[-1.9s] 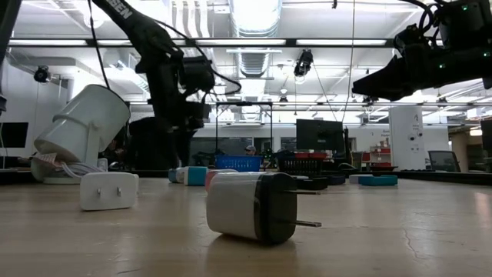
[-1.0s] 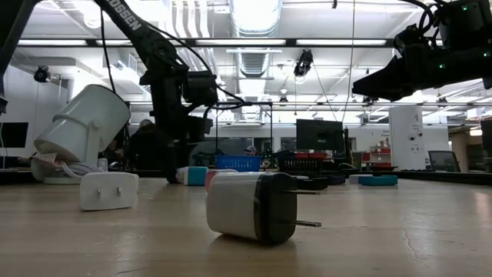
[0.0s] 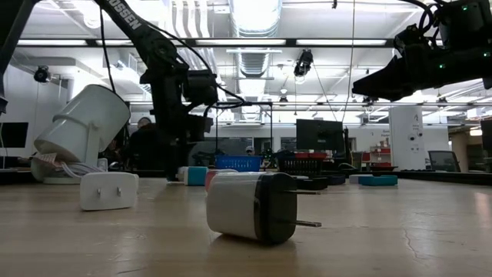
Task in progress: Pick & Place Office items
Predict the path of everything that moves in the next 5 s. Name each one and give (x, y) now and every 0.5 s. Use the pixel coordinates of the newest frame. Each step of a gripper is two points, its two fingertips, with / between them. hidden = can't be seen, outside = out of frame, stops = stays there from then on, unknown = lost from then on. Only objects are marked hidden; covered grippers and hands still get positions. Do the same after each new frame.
light blue and white charger: (178, 175) (190, 141) (214, 114) (233, 111) (231, 133) (226, 148) (227, 152) hidden hidden hidden hidden
robot's left gripper: (181, 177)/(174, 179) (189, 144)/(185, 145) (223, 113)/(226, 111) (237, 113)/(243, 111) (234, 133)/(241, 132) (227, 150)/(235, 149) (226, 154)/(234, 153) (225, 154)/(235, 153) (227, 147)/(237, 145) (231, 129)/(241, 125) (210, 124)/(224, 118)

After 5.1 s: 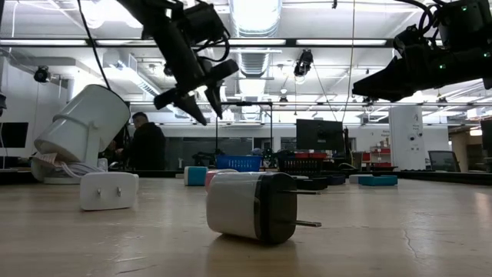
teal and white charger: (196, 176) (196, 176) (196, 176) (196, 176) (196, 176) (195, 176) (195, 176) (195, 176) (196, 175) (201, 170) (217, 149)
robot's left gripper: (205, 125)/(220, 119) (203, 124)/(212, 122) (206, 144)/(198, 150) (212, 148)/(206, 155) (208, 157)/(202, 162) (205, 173)/(199, 179) (205, 176)/(199, 182) (205, 176)/(200, 181) (205, 176)/(200, 181) (209, 172)/(203, 177) (226, 150)/(223, 153)

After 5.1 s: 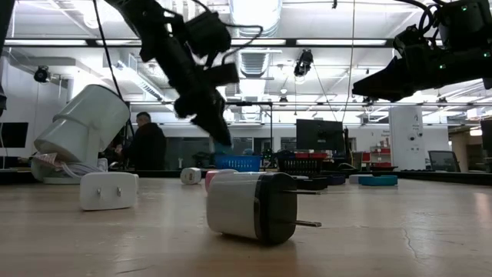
teal and white charger: (221, 144) (231, 98) (235, 100) (240, 127) (239, 144) (238, 151) (241, 151) (244, 152) hidden hidden hidden
robot's left gripper: (231, 140)/(229, 142) (235, 96)/(240, 96) (236, 101)/(245, 99) (241, 126)/(250, 124) (240, 142)/(249, 139) (238, 151)/(247, 148) (238, 151)/(248, 148) (238, 150)/(250, 146) (243, 133)/(255, 128) (220, 122)/(234, 117) (195, 113)/(214, 111)

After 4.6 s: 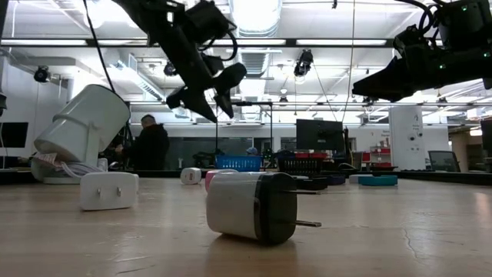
small white charger: (191, 176) (191, 176) (191, 176) (191, 176) (191, 176) (191, 176) (190, 176) (189, 176) (195, 162) (203, 144) (214, 141)
robot's left gripper: (216, 120)/(231, 117) (192, 118)/(211, 116) (186, 146)/(205, 144) (184, 165)/(202, 161) (184, 178)/(202, 176) (186, 177)/(204, 174) (186, 177)/(202, 175) (188, 177)/(201, 175) (192, 173)/(204, 171) (200, 146)/(212, 144) (212, 118)/(223, 117)

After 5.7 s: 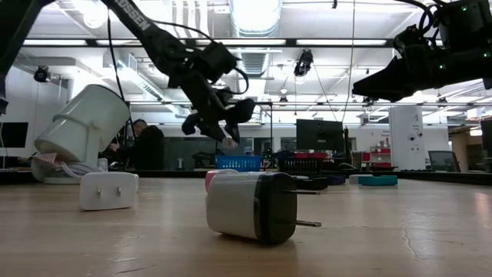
small white charger: (230, 142) (230, 155) (230, 156) hidden hidden hidden hidden hidden hidden hidden hidden
robot's left gripper: (229, 143)/(239, 141) (230, 157)/(240, 156) (230, 159)/(240, 158) (230, 159)/(240, 157) (225, 157)/(239, 155) (229, 150)/(243, 148) (230, 134)/(244, 132) (224, 113)/(237, 113) (222, 109)/(233, 109) (224, 97)/(207, 106) (235, 88)/(207, 93)

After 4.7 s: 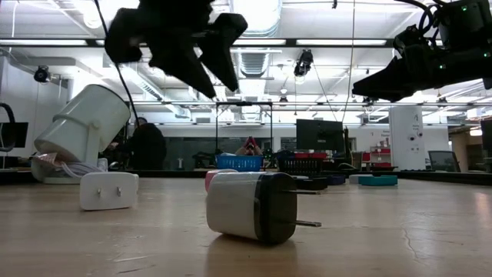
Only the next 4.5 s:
pink and white charger: (222, 182) (222, 182) (222, 182) (222, 182) (231, 182) (232, 182) (235, 181) (240, 171) (246, 155) (250, 146)
robot's left gripper: (233, 87)/(211, 94) (238, 117)/(213, 123) (237, 132)/(208, 141) (235, 146)/(208, 156) (245, 175)/(219, 186) (245, 181)/(220, 191) (243, 181)/(228, 187) (245, 179)/(229, 186) (251, 173)/(236, 179) (261, 116)/(257, 114)

